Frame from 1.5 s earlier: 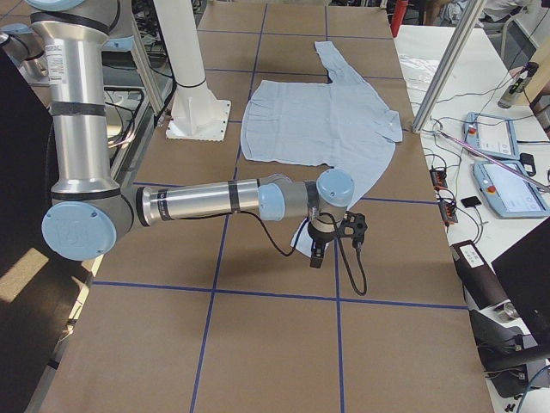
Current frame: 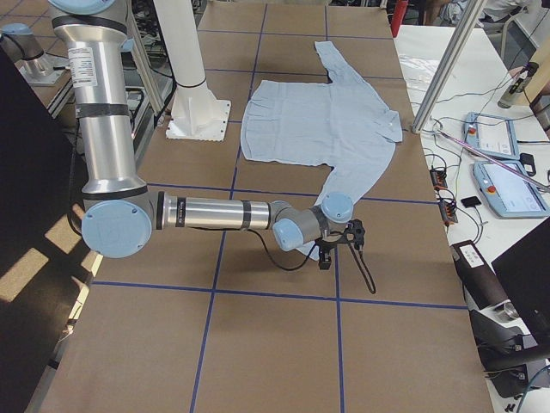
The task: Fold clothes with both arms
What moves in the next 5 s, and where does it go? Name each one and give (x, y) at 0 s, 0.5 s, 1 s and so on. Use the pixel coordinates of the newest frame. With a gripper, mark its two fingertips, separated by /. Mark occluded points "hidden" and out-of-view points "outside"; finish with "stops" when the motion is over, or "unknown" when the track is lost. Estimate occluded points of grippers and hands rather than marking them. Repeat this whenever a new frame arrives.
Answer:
robot's right gripper: (320, 240)/(322, 264) (319, 244)/(319, 266) (316, 247)/(316, 268) (315, 249)/(315, 267) (316, 248)/(316, 265) (315, 247)/(316, 264) (314, 251)/(314, 264) (314, 256)/(314, 256) (318, 237)/(318, 237) (325, 183)/(325, 183) (342, 135)/(342, 135)

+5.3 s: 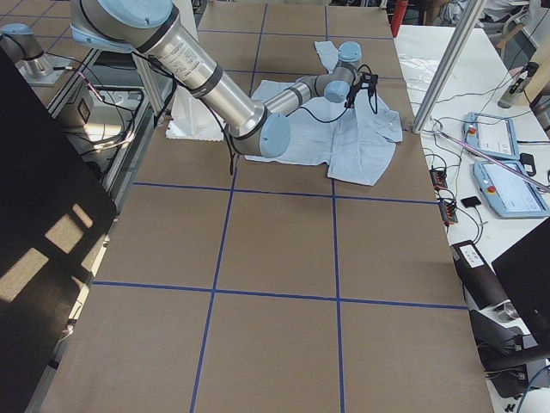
robot's left gripper: outside outside outside (334, 13)/(333, 18) (331, 32)/(331, 38) (323, 35)/(324, 41) (316, 36)/(320, 42) (314, 40)/(318, 44) (313, 42)/(316, 46) (315, 45)/(315, 45) (326, 43)/(326, 43)
robot's right gripper: (351, 109)/(351, 109) (348, 92)/(348, 92) (344, 87)/(343, 92) (343, 75)/(337, 91) (340, 68)/(332, 85) (338, 79)/(331, 97) (335, 82)/(328, 100) stops

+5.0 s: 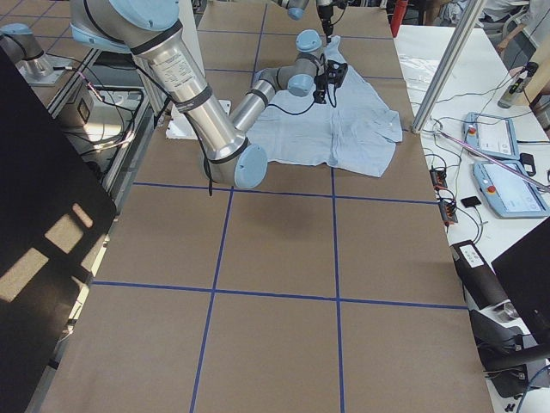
robot's left gripper: (328, 44)/(328, 44) (350, 60)/(350, 60) (346, 96)/(346, 96) (336, 117)/(339, 118) (327, 106)/(336, 108) (311, 79)/(316, 80) (309, 68)/(312, 70) stops
robot's right gripper: (333, 85)/(325, 103) (338, 103)/(332, 122) (347, 137)/(342, 157) (347, 153)/(343, 174) (343, 148)/(338, 169) (312, 135)/(302, 153) (272, 137)/(260, 150) (256, 145)/(244, 155) (254, 153)/(242, 163) (251, 157)/(245, 161) (250, 152)/(250, 152)

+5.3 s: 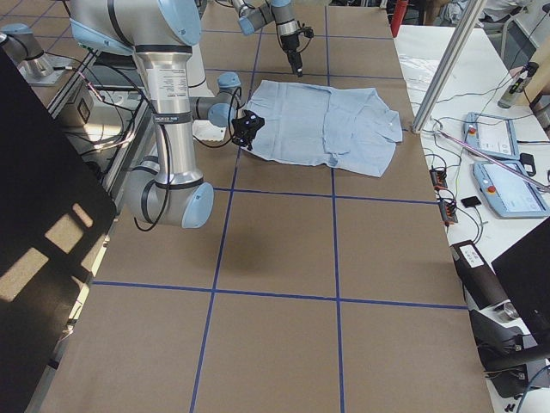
robot's left gripper: (295, 74)/(300, 78) (275, 70)/(278, 77) (268, 71)/(271, 79) (265, 75)/(267, 82) (264, 77)/(266, 83) (263, 80)/(265, 85) (263, 82)/(264, 84) (262, 82)/(262, 82) (258, 78)/(258, 78) (250, 74)/(250, 74) (249, 72)/(249, 72)
robot's right gripper: (250, 150)/(250, 150) (249, 149)/(249, 150) (249, 150)/(249, 150) (249, 150)/(249, 150) (249, 150)/(249, 150) (249, 150)/(249, 150) (249, 150)/(249, 150) (250, 148)/(250, 148) (248, 145)/(248, 145) (240, 139)/(240, 139) (244, 135)/(244, 135)

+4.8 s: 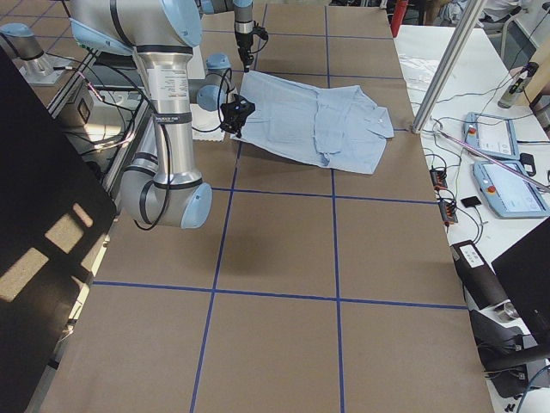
light blue shirt: (314, 123) (322, 124) (330, 124) (337, 125) (344, 125) stops
robot's left gripper: (247, 73)/(247, 73) (262, 66)/(262, 66) (291, 53)/(291, 53) (316, 49)/(316, 49) (339, 55)/(339, 55) (351, 67)/(351, 67) (355, 74)/(355, 74) (357, 79)/(357, 79) stops
robot's right gripper: (240, 138)/(240, 138) (254, 130)/(254, 130) (280, 120)/(280, 120) (308, 123)/(308, 123) (337, 134)/(337, 134) (357, 148)/(357, 148) (364, 159)/(364, 160) (367, 167)/(367, 167) (369, 167)/(369, 167) (369, 167)/(369, 167) (369, 152)/(361, 163)

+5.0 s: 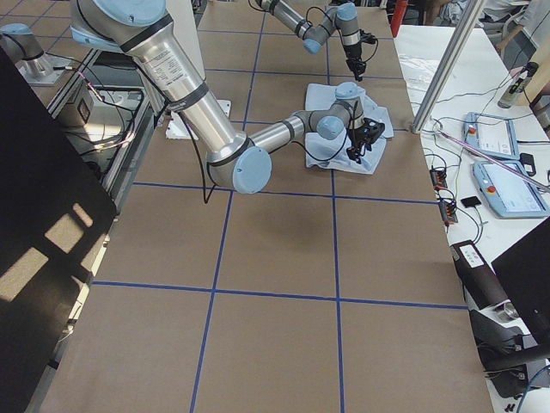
light blue shirt: (345, 129) (346, 129) (345, 130) (341, 131) (337, 133) (315, 138) (275, 147) (269, 148) stops
robot's left gripper: (357, 81)/(360, 82) (357, 71)/(362, 72) (356, 65)/(360, 66) (355, 65)/(360, 66) (355, 65)/(359, 66) (344, 64)/(348, 65) (322, 66)/(326, 66) (298, 83)/(304, 84) (285, 92)/(292, 95) (279, 100)/(285, 103) (283, 102)/(288, 105)
robot's right gripper: (367, 151)/(358, 163) (333, 149)/(321, 164) (321, 154)/(309, 168) (318, 159)/(310, 168) (307, 158)/(306, 158) (263, 150)/(263, 150) (211, 142)/(210, 143) (223, 133)/(212, 141) (279, 123)/(261, 134) (291, 126)/(274, 138) (294, 128)/(276, 140)

